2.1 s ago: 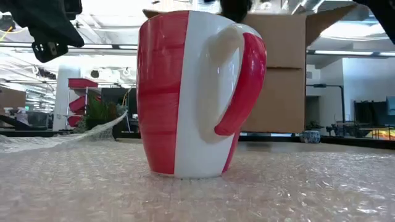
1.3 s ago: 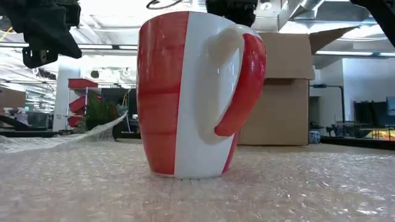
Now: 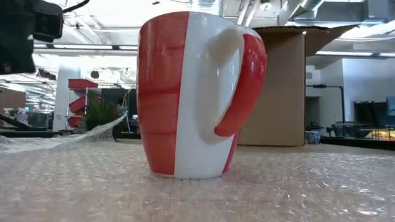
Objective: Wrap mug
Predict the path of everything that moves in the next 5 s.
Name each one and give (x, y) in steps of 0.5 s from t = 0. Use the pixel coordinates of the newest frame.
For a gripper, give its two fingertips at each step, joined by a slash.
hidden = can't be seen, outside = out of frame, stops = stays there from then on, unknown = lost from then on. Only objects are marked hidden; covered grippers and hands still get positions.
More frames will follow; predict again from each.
red and white mug: (197, 94) (197, 94) (157, 96) (160, 94) (161, 94) (161, 95) (204, 74) (226, 75) (276, 88) (318, 99) (287, 96)
bubble wrap sheet: (197, 176) (197, 176) (184, 170) (186, 170) (188, 172) (192, 175) (195, 177) (195, 177) (198, 175) stops
left gripper: (33, 72)/(1, 75) outside outside (16, 106)/(10, 107) (16, 102)/(9, 103) (17, 95)/(8, 96) (43, 130)/(30, 129) (91, 98)/(61, 86) (74, 114)/(54, 106) (47, 141)/(41, 139) outside
right gripper: outside outside (219, 55)/(262, 43) (197, 56)/(218, 54) (184, 58)/(197, 60) (177, 60)/(190, 62) (208, 41)/(218, 43) (227, 37)/(237, 39) (271, 50)/(280, 52) (307, 62)/(316, 63) (282, 56)/(291, 58)

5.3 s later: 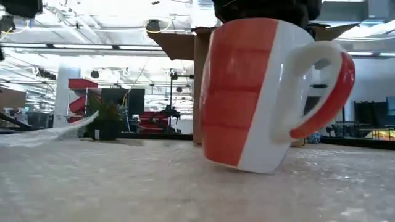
red and white mug: (268, 94) (270, 102) (272, 102) (269, 103) (231, 104) (141, 105) (86, 117) (86, 117) (86, 117) (98, 112) (128, 86)
bubble wrap sheet: (197, 176) (200, 169) (206, 172) (206, 172) (197, 167) (173, 157) (180, 165) (188, 171) (195, 175) (204, 174) (209, 173)
left gripper: outside (54, 138)/(42, 138) (87, 101)/(81, 98) (86, 130)/(75, 128) (83, 135)/(72, 133) (77, 101)/(72, 100) (85, 96)/(79, 94) (66, 77)/(60, 75) (59, 80)/(28, 71) (86, 80)/(39, 81) (135, 57)/(102, 62)
right gripper: (267, 53)/(276, 54) (272, 68)/(281, 69) (273, 63)/(284, 64) (283, 39)/(292, 36) (289, 25)/(296, 18) outside outside (189, 6)/(243, 18) outside outside outside

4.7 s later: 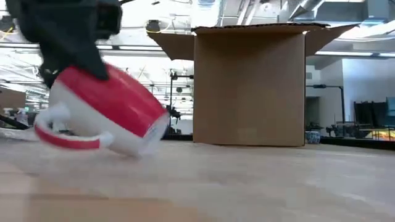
red and white mug: (105, 109) (143, 71) (178, 86) (197, 85) (207, 91) (207, 100) (176, 114) (164, 120) (167, 120) (173, 121) (177, 120)
bubble wrap sheet: (209, 173) (210, 174) (210, 174) (210, 174) (210, 174) (208, 174) (201, 174) (197, 174) (200, 174) (207, 174) (211, 173)
left gripper: (106, 79)/(56, 88) (155, 42)/(133, 44) (191, 61)/(175, 57) (213, 53)/(195, 50) (219, 42)/(185, 39) (215, 30)/(169, 27) (178, 12)/(159, 10) (153, 30)/(125, 26) (152, 65)/(105, 61) (155, 58)/(117, 57) (154, 24)/(128, 27)

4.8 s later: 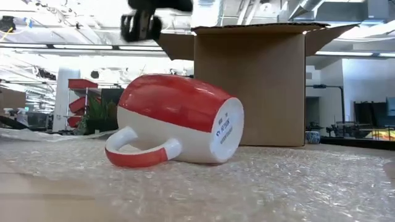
red and white mug: (177, 120) (177, 120) (177, 120) (177, 120) (177, 120) (177, 120) (177, 120) (177, 120) (179, 115) (182, 46) (153, 60)
bubble wrap sheet: (211, 173) (211, 173) (211, 173) (211, 173) (211, 173) (211, 173) (211, 173) (211, 173) (209, 171) (189, 168) (189, 168)
left gripper: (155, 38)/(128, 41) (153, 2)/(128, 6) (147, 36)/(139, 30) (157, 62)/(151, 59) (158, 66)/(152, 64) (160, 68)/(155, 67) (155, 66)/(148, 64) (135, 85)/(111, 75) (165, 67)/(117, 89) (162, 0)/(137, 22) (154, 25)/(143, 23)

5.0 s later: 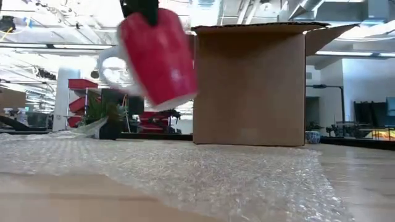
red and white mug: (153, 60) (156, 76) (157, 89) (157, 97) (168, 100) (169, 101) (164, 102) (174, 81) (141, 96) (152, 94) (146, 107)
left gripper: (154, 25)/(143, 23) (157, 38)/(150, 35) (160, 46)/(155, 43) (164, 48)/(159, 45) (171, 40)/(166, 39) (160, 39)/(166, 39) (156, 62)/(164, 54) (175, 41)/(178, 36) (139, 63)/(146, 58) (152, 59)/(157, 55) (147, 74)/(152, 68)

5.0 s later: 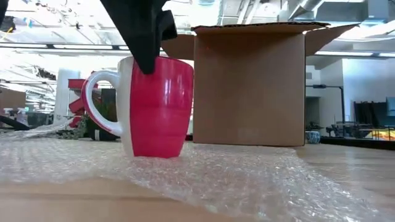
red and white mug: (146, 107) (144, 107) (142, 108) (142, 108) (141, 107) (173, 107) (206, 107) (238, 107) (235, 107) (232, 107) (230, 107)
bubble wrap sheet: (188, 169) (188, 169) (188, 169) (188, 169) (188, 169) (204, 170) (220, 171) (236, 172) (235, 171) stops
left gripper: (147, 74)/(152, 68) (146, 76)/(151, 71) (146, 78)/(150, 73) outside outside outside outside (77, 30)/(22, 26) (78, 62)/(46, 59) (79, 95)/(69, 92) (72, 119)/(77, 117)

